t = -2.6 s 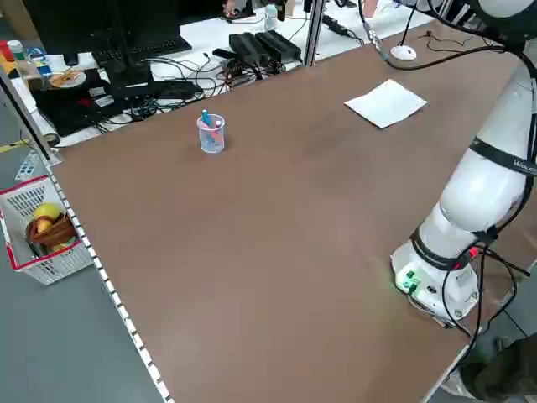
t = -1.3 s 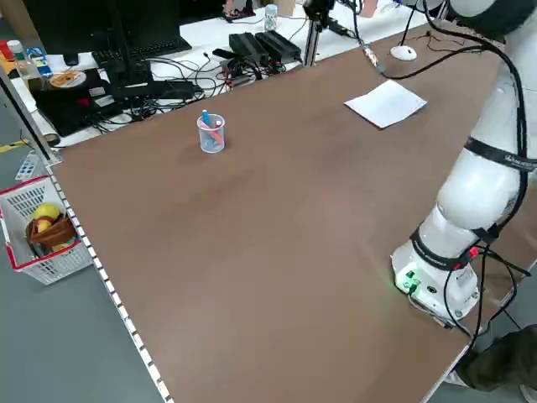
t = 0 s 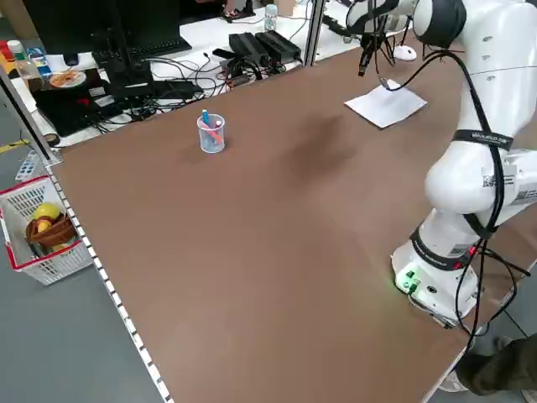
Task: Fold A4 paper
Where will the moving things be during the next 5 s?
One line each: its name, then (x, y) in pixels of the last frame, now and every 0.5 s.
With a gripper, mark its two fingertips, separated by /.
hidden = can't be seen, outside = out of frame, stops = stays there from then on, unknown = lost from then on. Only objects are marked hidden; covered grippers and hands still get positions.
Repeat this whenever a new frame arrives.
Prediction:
left gripper: (359, 76)/(362, 76) (353, 85)/(357, 86) (351, 95)/(355, 97) (350, 103)/(354, 104) stops
right gripper: (439, 52)/(442, 54) (427, 70)/(430, 72) (420, 82)/(424, 84) (416, 90)/(420, 91) (415, 94)/(418, 95) (413, 94)/(417, 95) (412, 94)/(415, 95) (411, 92)/(414, 93) (410, 89)/(414, 90) (410, 85)/(413, 86) (407, 83)/(410, 85)

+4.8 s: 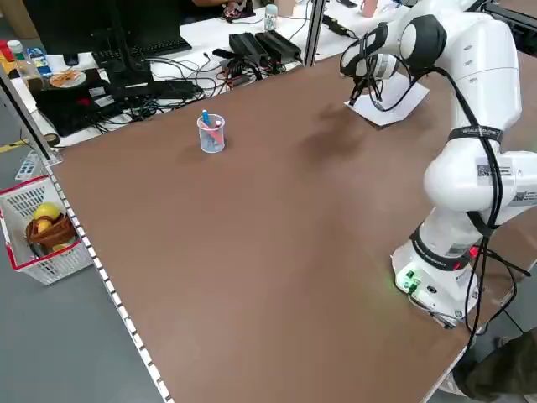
white paper sheet: (387, 100) (385, 101) (382, 102) (379, 105) (376, 108) stops
left gripper: (349, 105)/(352, 106) (349, 105)/(352, 106) (349, 105)/(352, 106) (343, 104)/(346, 105) (336, 103)/(338, 104) (328, 98)/(330, 100) (316, 80)/(319, 81) (307, 69)/(310, 70) (300, 69)/(303, 70) (293, 63)/(297, 64) (287, 57)/(290, 58)
right gripper: (409, 82)/(413, 84) (403, 85)/(406, 86) (396, 87)/(400, 89) (395, 96)/(398, 98) (395, 107)/(398, 109) (393, 115)/(397, 117) (388, 113)/(392, 114) (383, 108)/(386, 109) (377, 102)/(380, 103) (373, 100)/(377, 102) (370, 99)/(373, 100)

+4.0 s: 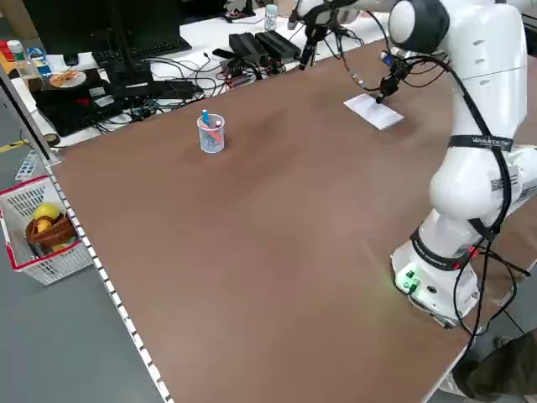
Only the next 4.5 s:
left gripper: (300, 69)/(303, 70) (293, 63)/(297, 64) (287, 57)/(290, 58) (282, 51)/(286, 52) (284, 44)/(288, 45) (286, 37)/(290, 37) (287, 31)/(291, 31) (287, 26)/(291, 26) stops
right gripper: (377, 102)/(380, 103) (373, 100)/(377, 102) (370, 99)/(373, 100) (368, 94)/(372, 95) (377, 75)/(380, 77) (385, 56)/(388, 58) outside outside outside outside

